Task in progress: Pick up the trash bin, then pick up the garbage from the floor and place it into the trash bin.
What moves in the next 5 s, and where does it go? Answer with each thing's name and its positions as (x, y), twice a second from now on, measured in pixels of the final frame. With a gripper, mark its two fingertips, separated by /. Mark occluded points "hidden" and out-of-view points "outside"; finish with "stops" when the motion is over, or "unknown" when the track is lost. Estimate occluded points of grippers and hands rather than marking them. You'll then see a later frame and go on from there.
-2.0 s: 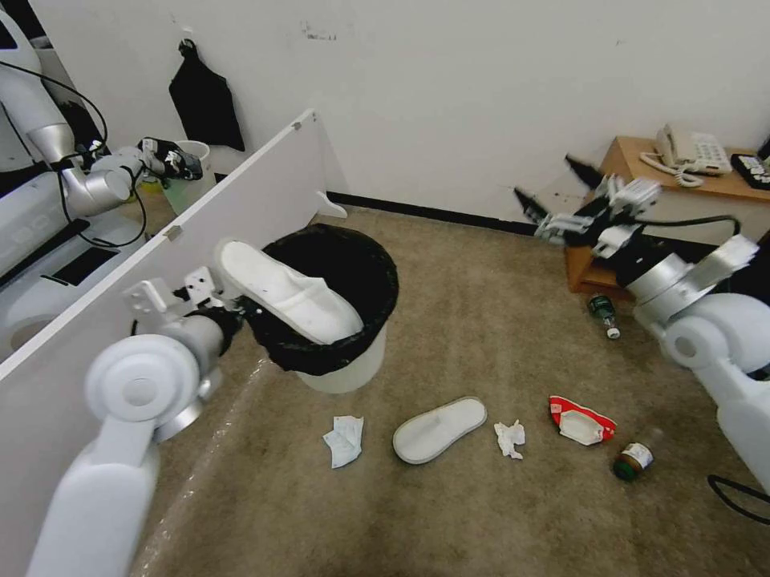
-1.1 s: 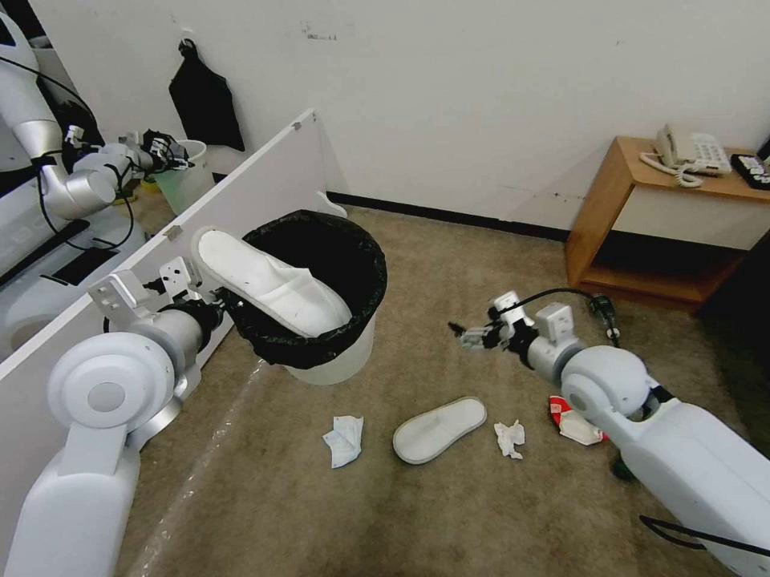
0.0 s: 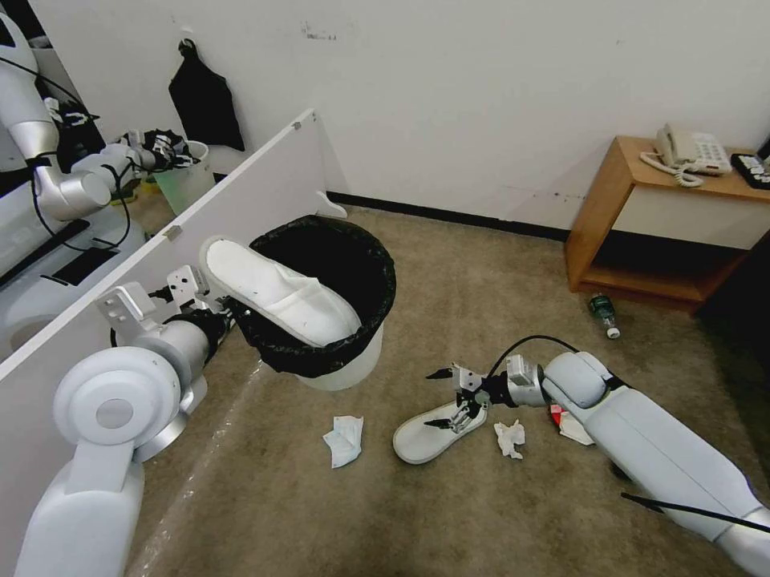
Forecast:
robot's right gripper: (430, 376)/(427, 421) (431, 399)/(433, 443) (453, 401)/(450, 442) (458, 396)/(452, 434) (450, 391)/(440, 426) (427, 391)/(413, 425) (433, 401)/(418, 434) (439, 405)/(424, 438) (439, 404)/(424, 436) (427, 410)/(417, 431) (429, 416)/(428, 419)

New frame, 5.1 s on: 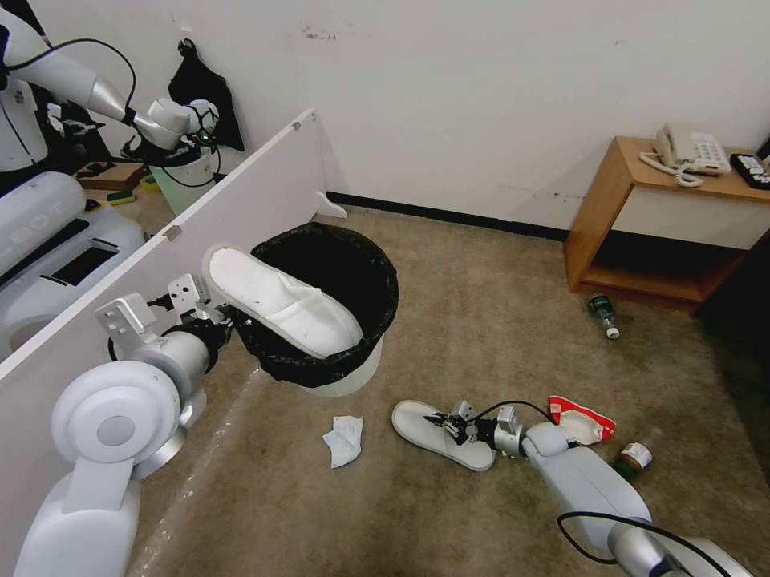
trash bin with black liner: (318, 309) (320, 314) (322, 319) (326, 323) (327, 326) (330, 323) (330, 321) (329, 320) (327, 319) stops
white slipper: (283, 301) (285, 304) (288, 307) (293, 311) (296, 313) (299, 310) (299, 307) (297, 306) stops
white slipper: (442, 435) (455, 386) (467, 330) (462, 265) (437, 227) (358, 200) (270, 185) (264, 202) (279, 226) (325, 296) (321, 292)
robot's left gripper: (250, 296)/(252, 294) (247, 297)/(249, 296) (255, 303)/(257, 302) (260, 307)/(262, 305) (264, 308)/(266, 307) (270, 303)/(272, 302) (268, 302)/(271, 301) (266, 300)/(269, 299) (264, 300)/(266, 299) stops
robot's right gripper: (429, 416)/(428, 417) (430, 390)/(430, 390) (460, 304)/(460, 304) (470, 239)/(470, 239) (448, 200)/(448, 200) (377, 172)/(377, 172) (278, 145)/(278, 145) (271, 165)/(271, 165) (282, 163)/(275, 176) (302, 153)/(279, 196) (318, 129)/(285, 187)

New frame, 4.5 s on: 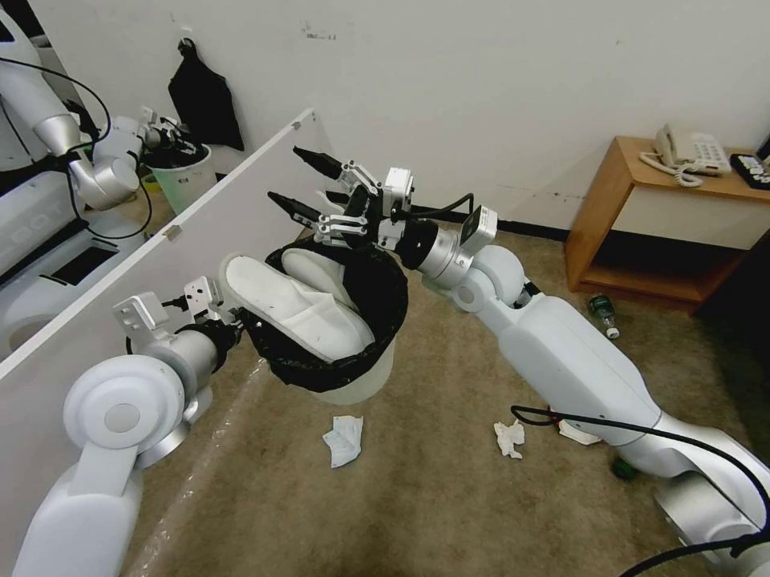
trash bin with black liner: (327, 319) (323, 315) (319, 311) (316, 308) stops
white slipper: (297, 307) (293, 304) (289, 301) stops
white slipper: (325, 296) (321, 292) (317, 289) (315, 287) stops
light blue face mask: (344, 441) (344, 441) (344, 441) (344, 441) (344, 441) (344, 441) (344, 442) (344, 444) (344, 452) (344, 460) (344, 471)
robot's left gripper: (264, 300)/(266, 299) (259, 300)/(262, 299) (252, 295)/(254, 294) stops
robot's right gripper: (302, 153)/(279, 196) (318, 129)/(285, 187) (460, 69)/(405, 100) (563, 149)/(504, 156) (603, 170)/(540, 172) (597, 164)/(534, 167) (590, 162)/(528, 165) (591, 157)/(529, 160) (582, 161)/(522, 163) stops

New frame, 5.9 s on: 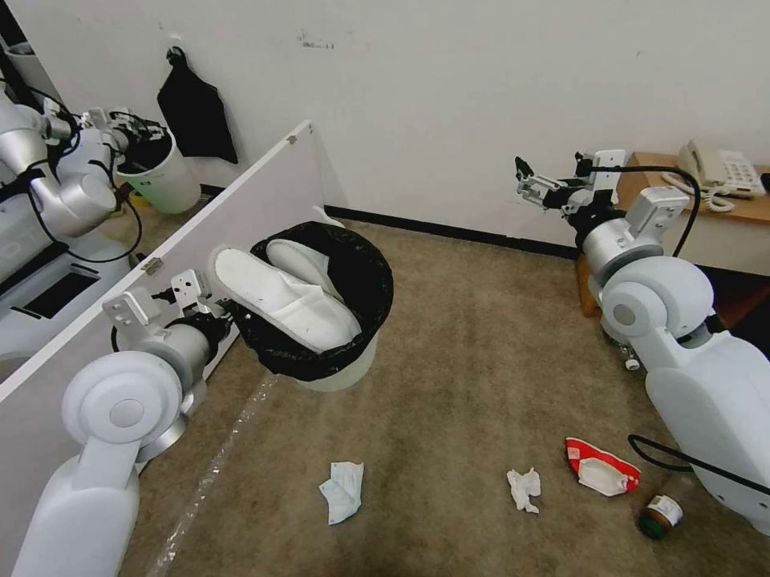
light blue face mask: (343, 492) (343, 489) (343, 489) (343, 489) (343, 489) (344, 489) (345, 489) (362, 486) stops
robot's right gripper: (580, 155)/(520, 158) (579, 154)/(520, 157) (547, 193)/(494, 196) (498, 277)/(451, 286) (493, 288)/(448, 299) (491, 281)/(446, 291) (492, 279)/(446, 289) (491, 277)/(446, 287) (492, 276)/(446, 286) (464, 305)/(422, 318) (436, 350)/(398, 368)

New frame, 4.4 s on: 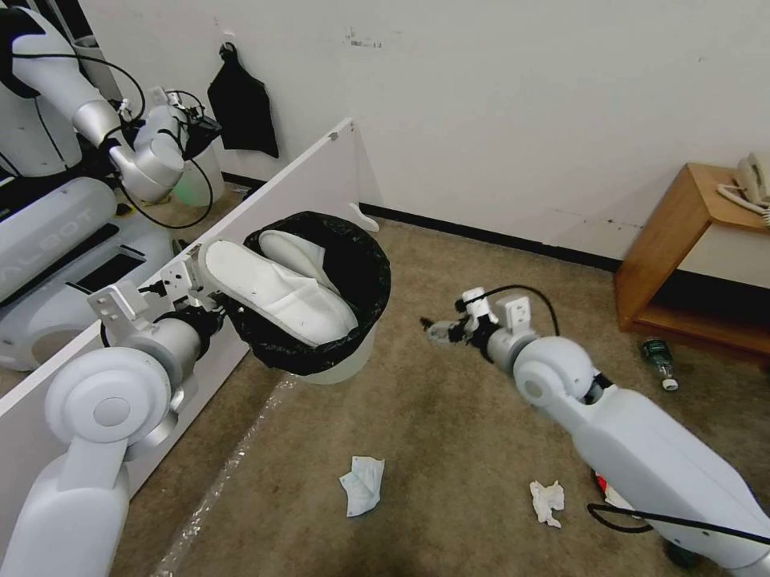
robot's right gripper: (471, 297)/(428, 310) (440, 341)/(401, 358) (418, 384)/(384, 408) (408, 404)/(377, 432) (398, 420)/(369, 450) (384, 428)/(356, 460) (368, 438)/(341, 473) (375, 447)/(348, 481) (378, 453)/(352, 486) (373, 457)/(347, 491) (368, 468)/(355, 485)

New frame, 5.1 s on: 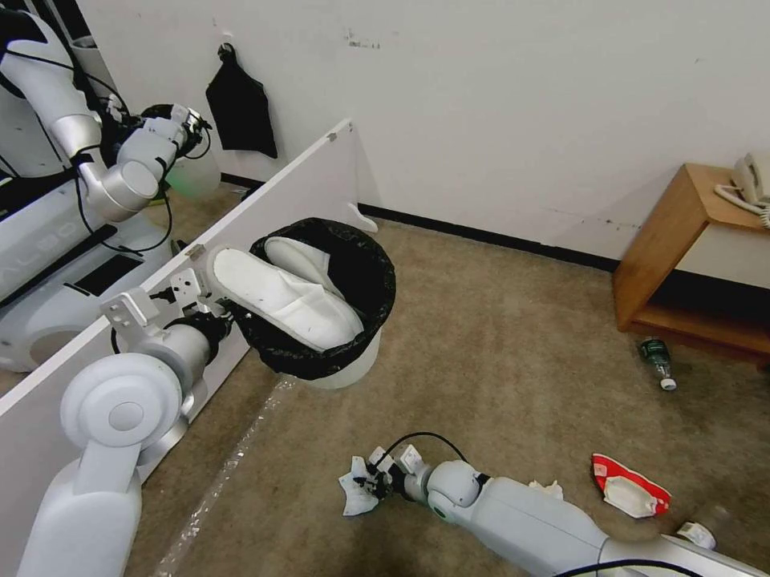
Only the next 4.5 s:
trash bin with black liner: (316, 303) (316, 301) (314, 301) (314, 302) (316, 305) (320, 311) (333, 324) (357, 332) (379, 327) (398, 320)
white slipper: (285, 298) (285, 296) (283, 296) (282, 297) (285, 299) (289, 304) (303, 315) (330, 320) (352, 314) (372, 307)
white slipper: (313, 282) (312, 281) (310, 281) (310, 281) (313, 284) (315, 290) (328, 302) (354, 308) (376, 302) (396, 293)
light blue face mask: (360, 487) (369, 463) (386, 432) (409, 384) (443, 321) (458, 256) (443, 215) (429, 221) (422, 243) (417, 272)
robot's left gripper: (250, 289)/(252, 288) (250, 288)/(252, 287) (247, 287)/(249, 286) (247, 287)/(250, 286) (250, 288)/(252, 287) (252, 294)/(255, 293) (265, 305)/(267, 304) (294, 308)/(296, 308) (320, 299)/(322, 299) (339, 289)/(341, 288)
robot's right gripper: (366, 468)/(356, 481) (367, 457)/(367, 457) (388, 422)/(388, 422) (415, 378)/(415, 378) (455, 313)/(455, 313) (468, 236)/(467, 236) (446, 189)/(445, 189) (431, 199)/(431, 199) (422, 223)/(422, 223) (416, 253)/(416, 254)

